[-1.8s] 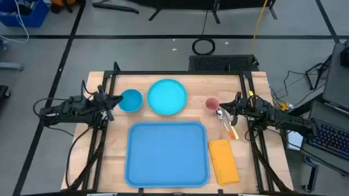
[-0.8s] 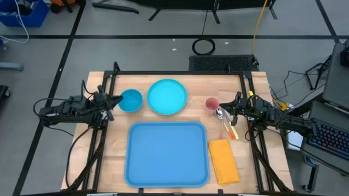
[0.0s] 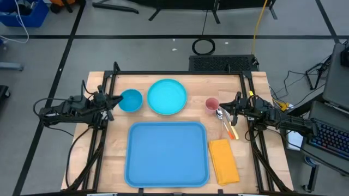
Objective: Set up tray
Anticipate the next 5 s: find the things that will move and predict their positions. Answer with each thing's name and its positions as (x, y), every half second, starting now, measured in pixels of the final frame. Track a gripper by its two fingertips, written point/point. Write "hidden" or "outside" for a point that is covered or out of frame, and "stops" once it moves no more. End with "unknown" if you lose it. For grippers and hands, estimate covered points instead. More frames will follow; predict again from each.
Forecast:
robot's right gripper: (220, 105)/(220, 105) (220, 104)/(220, 104) (220, 104)/(220, 104) (220, 111)/(220, 111) (205, 113)/(205, 113) (205, 108)/(207, 106) (205, 113)/(208, 108) (206, 112)/(209, 108) (206, 112)/(208, 110) (206, 110)/(206, 110) (199, 102)/(199, 102)

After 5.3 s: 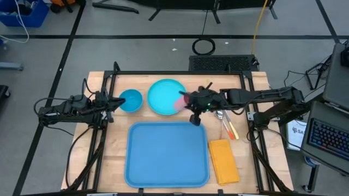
pink cup: (182, 102) (159, 116) (151, 127) (152, 133) hidden hidden hidden hidden (151, 132) stops
robot's right gripper: (184, 107)/(184, 107) (162, 123)/(162, 123) (152, 131)/(152, 131) (154, 136)/(154, 136) (155, 138)/(155, 137) (158, 140)/(158, 139) (156, 141)/(155, 138) (151, 140)/(150, 138) (156, 136)/(156, 136) (164, 134)/(164, 134) (164, 133)/(164, 133)

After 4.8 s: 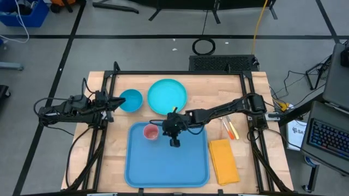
pink cup: (151, 132) (151, 132) (151, 132) (149, 131) (147, 131) (144, 130) (143, 130) stops
robot's right gripper: (163, 135)/(163, 135) (162, 137)/(162, 137) (158, 137)/(158, 137) (156, 136)/(156, 136) (154, 137)/(154, 137) (151, 136)/(151, 136) (150, 134)/(150, 134) (149, 134)/(149, 134) (156, 130)/(156, 129) (168, 118)/(168, 113) (170, 117)/(171, 112)

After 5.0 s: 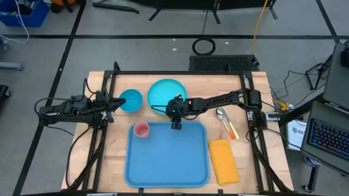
turquoise plate: (167, 97) (167, 97) (173, 94) (177, 99) (175, 109) (174, 127) (173, 138) (171, 145) (168, 150) stops
robot's right gripper: (170, 117)/(171, 112) (170, 116)/(171, 111) (173, 109)/(173, 109) (172, 112)/(172, 112) (172, 128)/(172, 128) (175, 145)/(175, 145) (177, 159)/(177, 159) (176, 167)/(176, 167) (174, 172)/(174, 171) (175, 173)/(175, 169) (173, 165)/(172, 161)

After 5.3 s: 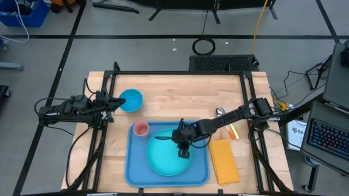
robot's right gripper: (178, 146)/(178, 143) (177, 136)/(178, 132) (178, 133)/(179, 130) (176, 137)/(177, 134) (175, 137)/(176, 134) (171, 122)/(171, 119) (169, 116)/(169, 113) (167, 113)/(167, 109) (167, 108)/(167, 105) (174, 128)/(173, 125) (189, 134)/(188, 130)

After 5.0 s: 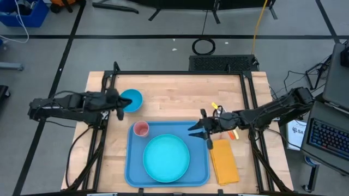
blue bowl: (130, 101) (130, 101) (130, 101) (130, 101) (130, 101) (130, 101) (131, 102) (137, 104) (143, 105) (150, 116) (155, 131)
robot's left gripper: (132, 99)/(132, 100) (125, 99)/(126, 101) (125, 107)/(127, 113) (126, 109)/(128, 115) (126, 110)/(128, 116) (126, 111)/(128, 116) (127, 113)/(127, 113) (128, 111)/(128, 111) (135, 111)/(135, 112) (144, 129)/(144, 130) (148, 150)/(148, 150)
robot's right gripper: (189, 134)/(188, 130) (191, 141)/(190, 137) (192, 143)/(191, 139) stops

